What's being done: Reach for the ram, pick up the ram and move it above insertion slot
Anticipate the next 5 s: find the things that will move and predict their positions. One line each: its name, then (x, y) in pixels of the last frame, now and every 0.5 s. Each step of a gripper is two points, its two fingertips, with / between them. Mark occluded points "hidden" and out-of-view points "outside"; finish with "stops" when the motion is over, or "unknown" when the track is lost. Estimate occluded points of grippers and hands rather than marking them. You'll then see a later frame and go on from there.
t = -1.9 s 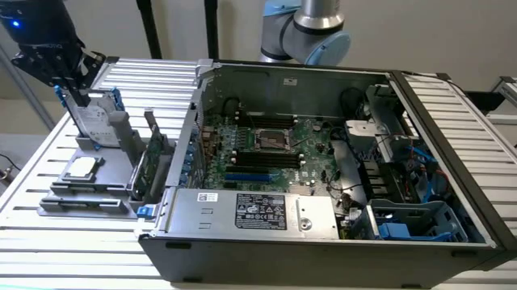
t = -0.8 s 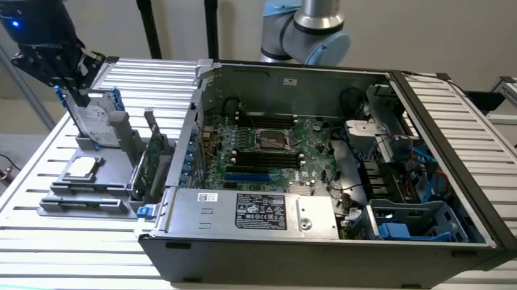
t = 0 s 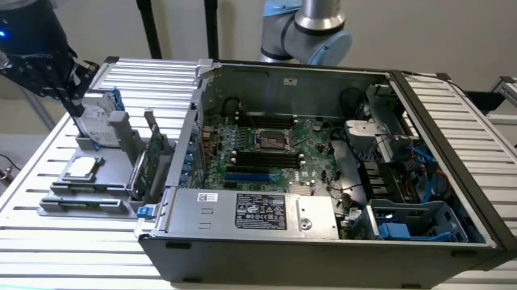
gripper: (80, 112)/(79, 112) (74, 122)/(74, 122) (69, 134)/(69, 134) (63, 147)/(63, 147) (61, 152)/(60, 152) stops

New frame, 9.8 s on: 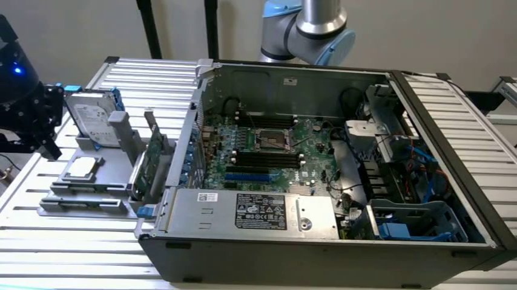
gripper: (55, 156)/(54, 156) (54, 156)/(54, 156) (56, 154)/(52, 158) (60, 150)/(49, 164) (63, 154)/(52, 168) (65, 158)/(55, 172) (67, 162)/(57, 176) (69, 166)/(60, 180) (71, 171)/(61, 185) (72, 176)/(63, 190) (73, 181)/(64, 195)

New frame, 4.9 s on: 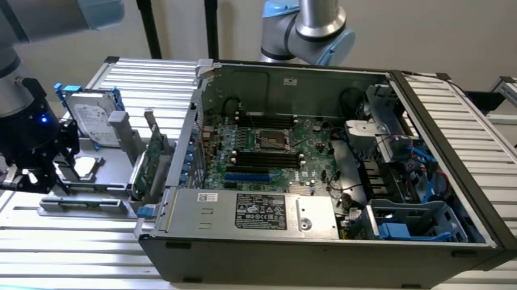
gripper: (73, 181)/(64, 194) (75, 184)/(66, 198) (77, 187)/(69, 201) (80, 190)/(71, 203) (82, 191)/(74, 205) (85, 194)/(77, 207) (86, 196)/(79, 209) (87, 197)/(80, 210) (88, 198)/(81, 211) (88, 199)/(82, 212) (86, 204)/(84, 207)

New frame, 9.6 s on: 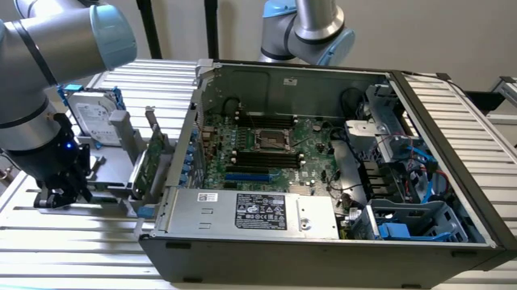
green RAM stick: (80, 199) (77, 195) (75, 190) (72, 186) (69, 179) (67, 171) (67, 163) (70, 155) (75, 147) (83, 139) (92, 131)
gripper: (84, 201)/(84, 202) (83, 198)/(82, 200) (81, 195)/(80, 196) (77, 188)/(76, 190) (73, 180)/(72, 181) (71, 171)/(70, 173) (71, 162)/(71, 164) (74, 154)/(73, 156) (80, 145)/(79, 147) (86, 137)/(86, 139) (94, 128)/(94, 130)

